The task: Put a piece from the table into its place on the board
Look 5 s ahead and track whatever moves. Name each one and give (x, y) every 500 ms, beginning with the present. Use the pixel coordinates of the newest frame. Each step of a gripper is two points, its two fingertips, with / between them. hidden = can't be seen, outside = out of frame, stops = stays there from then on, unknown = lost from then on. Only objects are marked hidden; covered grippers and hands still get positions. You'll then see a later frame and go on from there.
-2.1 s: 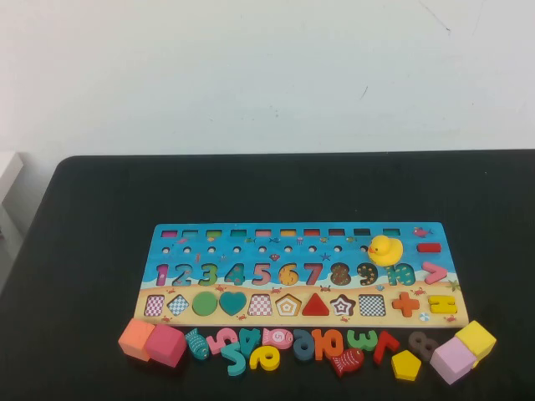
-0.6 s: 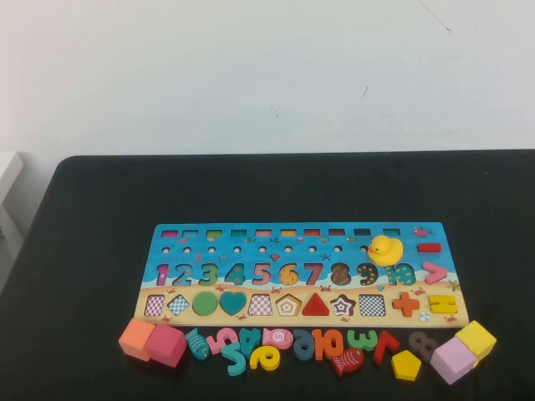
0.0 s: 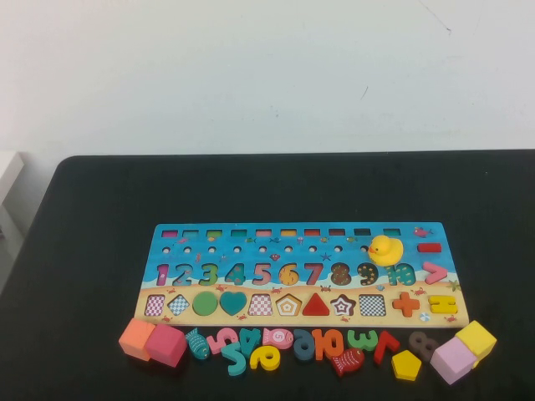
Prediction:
robot's right gripper: outside outside outside outside outside (503, 372)/(504, 370) (441, 371)/(441, 369) (420, 366)/(420, 365) (415, 374)/(419, 367) (391, 372)/(411, 348) (387, 375)/(407, 351)

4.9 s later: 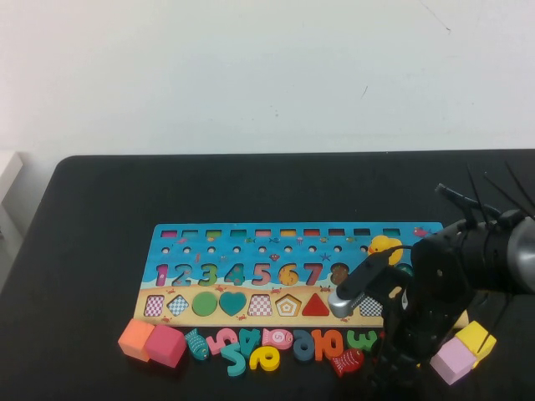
yellow pentagon piece: (406, 366) (410, 365) (417, 366) (419, 367) (418, 367) (418, 369) (417, 370) hidden (415, 373) hidden hidden
robot's right gripper: (388, 376)/(407, 352) (393, 373)/(414, 350) (399, 376)/(420, 354) (407, 373)/(430, 352) (406, 374)/(429, 353) (399, 378)/(423, 359) (407, 372)/(432, 352) (405, 381)/(430, 361) (411, 383)/(436, 362) (399, 386)/(424, 368) (403, 370)/(424, 351)

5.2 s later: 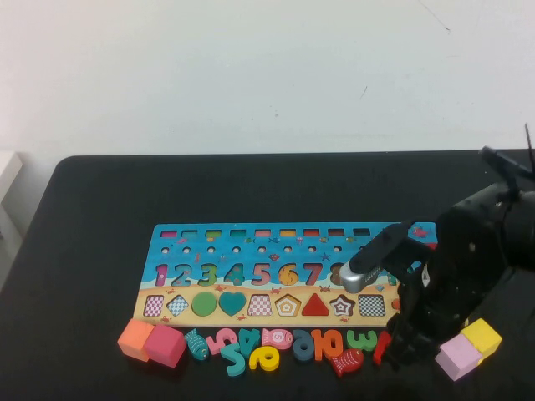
robot's right gripper: (402, 355)/(420, 334) (332, 301)/(345, 280) (295, 305)/(301, 284) (280, 310)/(285, 289) (283, 310)/(287, 288) (284, 310)/(288, 287) (288, 313)/(293, 286) (307, 267)/(308, 263) (366, 172)/(367, 171) (480, 231)/(481, 229) outside

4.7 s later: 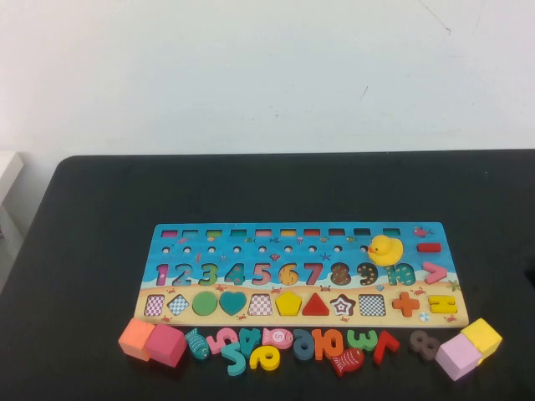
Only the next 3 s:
robot's right gripper: (532, 272)/(533, 270) outside outside outside outside outside outside

